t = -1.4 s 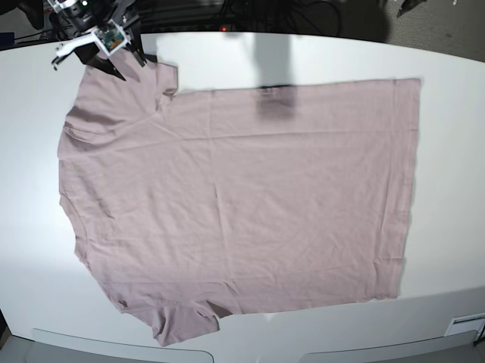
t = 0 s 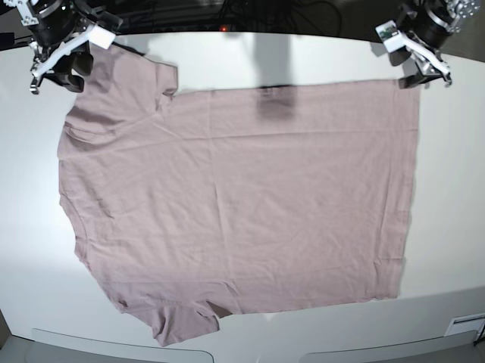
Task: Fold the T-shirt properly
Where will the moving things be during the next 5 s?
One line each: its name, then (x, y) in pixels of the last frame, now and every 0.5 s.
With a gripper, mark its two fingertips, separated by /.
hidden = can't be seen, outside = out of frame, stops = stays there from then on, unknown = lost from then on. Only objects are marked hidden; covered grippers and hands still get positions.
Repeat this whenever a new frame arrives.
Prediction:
robot's left gripper: (404, 85)/(393, 64) (398, 96)/(391, 77) (407, 89)/(402, 77) (398, 78)/(398, 76) stops
robot's right gripper: (88, 67)/(82, 85) (95, 53)/(89, 71) (95, 50)/(90, 69) (99, 31)/(94, 50) (108, 29)/(98, 56) (125, 29)/(114, 55) (125, 32)/(114, 58) (114, 29)/(103, 54) (88, 36)/(79, 61) (91, 30)/(85, 54) (121, 17)/(118, 42)

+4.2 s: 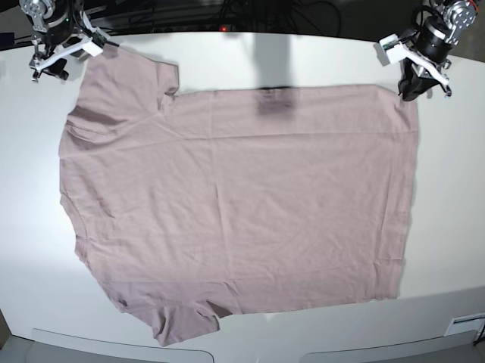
pink T-shirt: (230, 193) (230, 193) (230, 193) (230, 193) (230, 193) (230, 193) (231, 196) (233, 201) (234, 213) (235, 217) (236, 216)
robot's left gripper: (397, 77)/(396, 76) (397, 77)/(396, 76) (392, 76)/(391, 75) (383, 77)/(382, 75) (383, 77)/(382, 75) (392, 81)/(392, 80) (408, 101)/(407, 100) (406, 114)/(405, 113) (418, 169)/(416, 169) (424, 167)/(423, 166) (414, 159)/(412, 158)
robot's right gripper: (80, 35)/(71, 59) (100, 26)/(95, 51) (131, 9)/(129, 35) (132, 15)/(128, 40) (133, 23)/(133, 24) (122, 40)/(121, 41) (119, 80)/(118, 81) (154, 126)/(153, 127) (157, 158)/(155, 159) (161, 156)/(159, 157) (163, 160)/(161, 160)

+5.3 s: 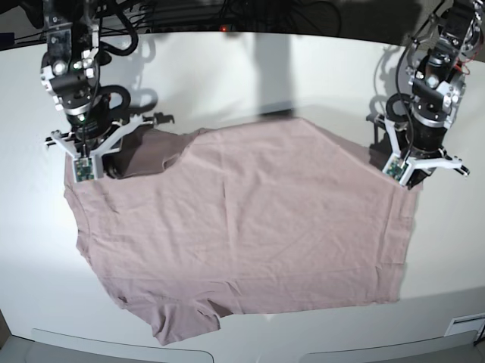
pink T-shirt: (234, 220) (233, 223) (234, 228) (235, 230) (236, 232) (236, 233) stops
robot's left gripper: (408, 186)/(406, 186) (406, 199)/(404, 198) (415, 200)/(414, 199) (412, 205)/(411, 204) (412, 205)/(411, 204) (413, 203)/(411, 202) (409, 212)/(407, 211) (416, 224)/(404, 217) (426, 228)/(413, 223) (395, 234)/(380, 230) (380, 185)/(367, 181)
robot's right gripper: (122, 178)/(121, 178) (117, 196)/(116, 196) (117, 227)/(116, 227) (119, 231)/(118, 231) (136, 258)/(135, 259) (135, 236)/(134, 236) (136, 241)/(134, 241) (136, 240)/(135, 241) (136, 238)/(135, 238) (136, 239)/(135, 239) (136, 242)/(134, 243)

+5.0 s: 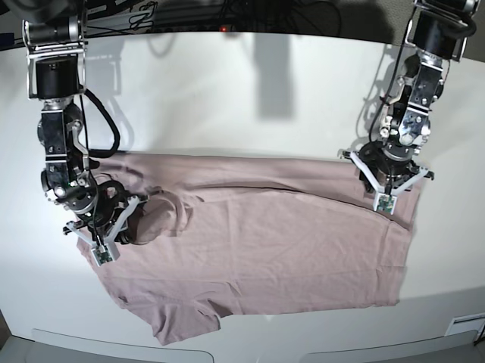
pink T-shirt: (240, 234) (241, 234) (241, 234) (242, 234) (249, 229) (261, 222) (273, 215) (276, 211) (274, 209) (270, 205) (268, 200)
robot's left gripper: (380, 185)/(367, 181) (382, 183)/(368, 179) (382, 183)/(368, 179) (383, 183)/(369, 179) (384, 182)/(370, 177) (399, 162)/(386, 157) (423, 150)/(410, 147) (422, 145)/(409, 142) (408, 140)/(395, 137) (404, 128)/(390, 125) (390, 126)/(376, 122)
robot's right gripper: (136, 242)/(134, 243) (140, 252)/(139, 252) (161, 261)/(152, 264) (170, 264)/(155, 270) (152, 200)/(136, 207) (148, 166)/(133, 173) (150, 157)/(135, 165) (148, 146)/(133, 154) (143, 126)/(128, 134) (126, 101)/(110, 110) (134, 156)/(117, 165)

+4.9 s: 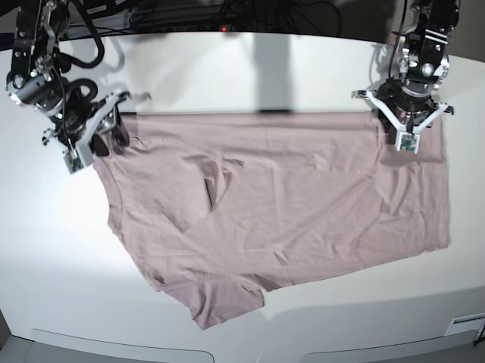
pink T-shirt: (268, 200) (268, 200) (271, 201) (280, 199) (281, 199) (278, 199) (268, 189) (261, 177) (248, 163) (246, 154) (244, 148)
robot's left gripper: (392, 124)/(378, 120) (398, 134)/(383, 128) (417, 142)/(403, 136) (419, 160)/(405, 155) (417, 147)/(403, 144) (407, 143)/(392, 140) (398, 128)/(384, 125) (385, 104)/(370, 99) (383, 103)/(368, 99) (381, 91)/(365, 86) (382, 82)/(367, 77)
robot's right gripper: (131, 143)/(114, 153) (150, 166)/(127, 176) (151, 165)/(128, 175) (178, 153)/(156, 166) (192, 144)/(171, 161) (176, 129)/(155, 143) (141, 97)/(122, 113) (135, 77)/(115, 93) (97, 54)/(77, 70) (98, 36)/(78, 53) (98, 33)/(78, 50)

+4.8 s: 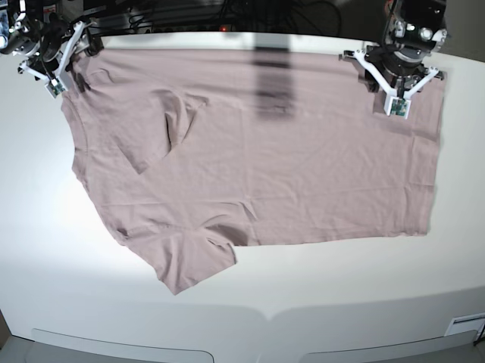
pink T-shirt: (245, 150) (244, 146) (244, 143) (245, 142) (249, 139) stops
robot's left gripper: (382, 85)/(366, 81) (382, 82)/(367, 77) (384, 81)/(369, 76) (387, 81)/(372, 75) (390, 79)/(374, 73) (390, 80)/(374, 74) (399, 96)/(383, 90) (410, 195)/(392, 190) (421, 242)/(408, 240) (440, 221)/(427, 219) (425, 219)/(414, 217)
robot's right gripper: (98, 34)/(78, 51) (98, 26)/(79, 44) (99, 22)/(79, 41) (98, 27)/(79, 46) (101, 39)/(81, 58) (104, 45)/(84, 65) (110, 72)/(88, 91) (113, 151)/(87, 165) (120, 154)/(95, 167) (124, 152)/(99, 165) (124, 151)/(99, 163)

